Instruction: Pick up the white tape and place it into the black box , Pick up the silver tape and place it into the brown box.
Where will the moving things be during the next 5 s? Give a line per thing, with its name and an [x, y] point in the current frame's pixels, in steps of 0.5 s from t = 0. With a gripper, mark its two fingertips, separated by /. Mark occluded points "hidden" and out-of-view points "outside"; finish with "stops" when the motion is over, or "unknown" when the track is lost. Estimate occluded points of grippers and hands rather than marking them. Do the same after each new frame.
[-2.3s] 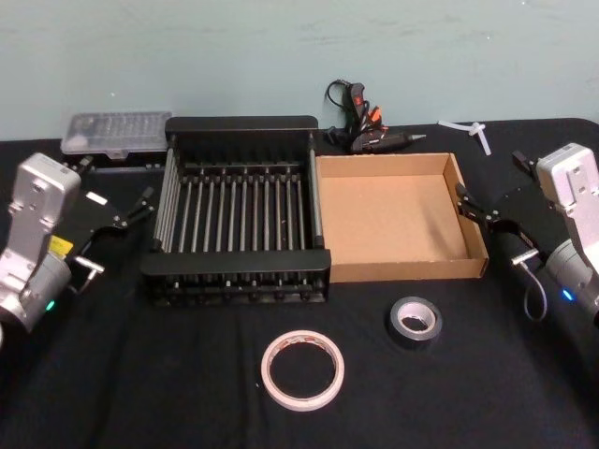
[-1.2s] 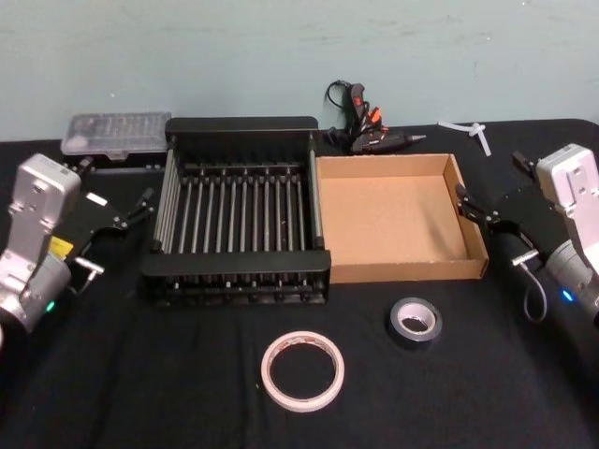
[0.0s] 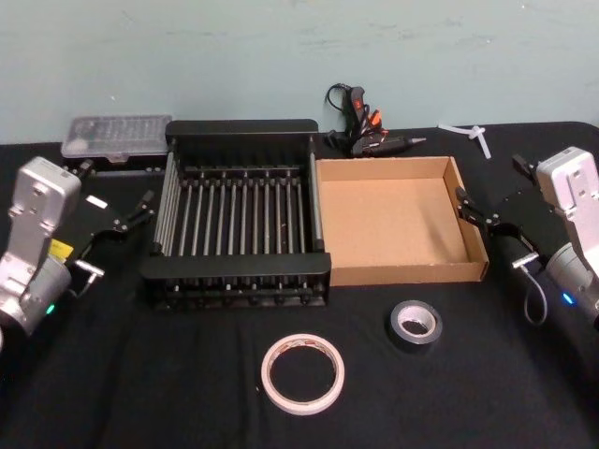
robot's right gripper: [460, 180]/[514, 153] [461, 178]/[515, 152] [454, 189]/[507, 164] [446, 219]/[497, 194] [434, 267]/[482, 241] [420, 305]/[466, 276] [415, 305]/[460, 277] [412, 302]/[457, 275] [410, 307]/[455, 280] [410, 309]/[455, 282] [415, 305]/[450, 284]

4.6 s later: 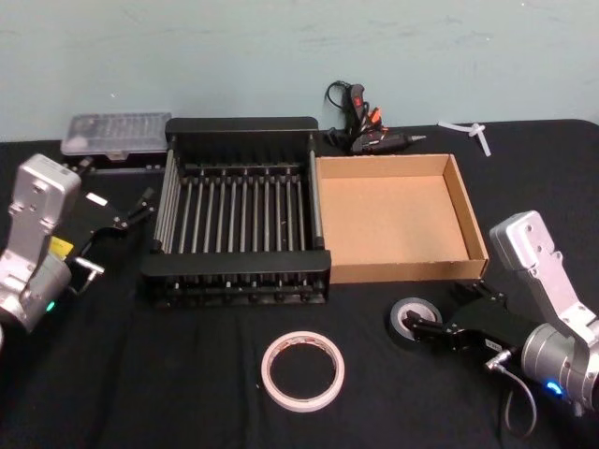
silver tape roll: [415, 324] [415, 324] [422, 324] [421, 323] [418, 291] [414, 248] [408, 211] [401, 205] [394, 200] [393, 200] [396, 205]
robot's right gripper: [410, 309]/[456, 282] [416, 304]/[448, 285] [429, 298]/[439, 292] [430, 296]/[438, 291] [427, 276]/[435, 271] [424, 225]/[432, 220] [422, 177]/[430, 173] [410, 162]/[417, 160] [400, 175]/[408, 172] [398, 176]/[408, 173] [386, 178]/[418, 169]

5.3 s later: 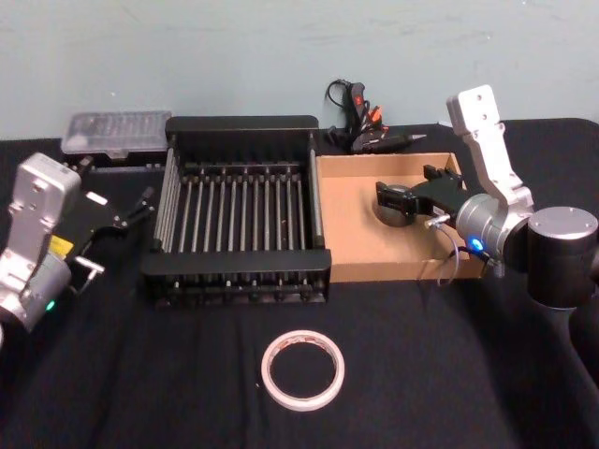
robot's right gripper: [381, 180]/[424, 167] [379, 181]/[426, 167] [381, 173]/[428, 158] [381, 173]/[427, 150] [375, 220]/[418, 188] [354, 292]/[392, 252] [327, 329]/[361, 283] [307, 344]/[340, 296] [300, 351]/[331, 304] [298, 356]/[330, 310] [298, 359]/[330, 313]

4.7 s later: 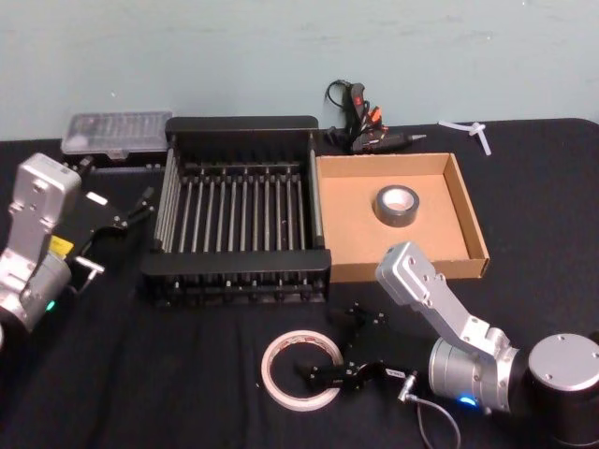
white tape roll: [302, 371] [302, 371] [302, 371] [302, 371] [302, 371] [308, 386] [309, 382] [310, 352] [310, 314] [299, 272] [280, 226]
robot's right gripper: [298, 357]/[330, 311] [298, 361]/[330, 315] [298, 364]/[330, 318] [298, 364]/[330, 318] [303, 354]/[323, 326] [314, 344]/[319, 337] [315, 341]/[319, 336] [320, 323]/[323, 317] [324, 279]/[328, 274] [314, 223]/[318, 218] [299, 168]/[304, 164]

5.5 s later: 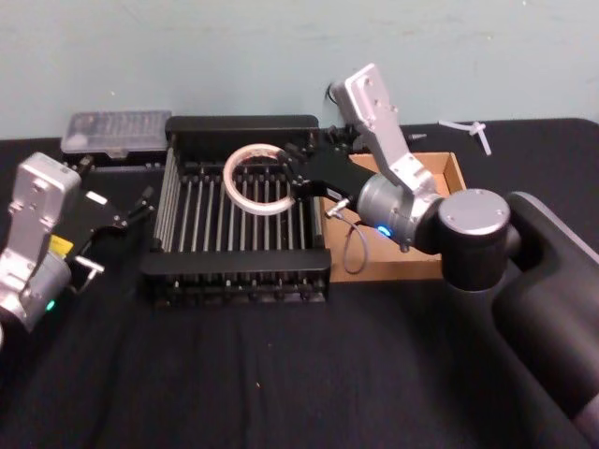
white tape roll: [261, 180] [256, 184] [256, 195] [263, 214] stops
robot's right gripper: [281, 150]/[286, 146] [273, 159]/[278, 156] [268, 158]/[280, 151] [257, 164]/[288, 145] [251, 168]/[295, 141] [261, 155]/[305, 128] [319, 136]/[366, 111] [399, 137]/[448, 116] [421, 159]/[470, 141] [420, 165]/[469, 147] [420, 164]/[469, 146]

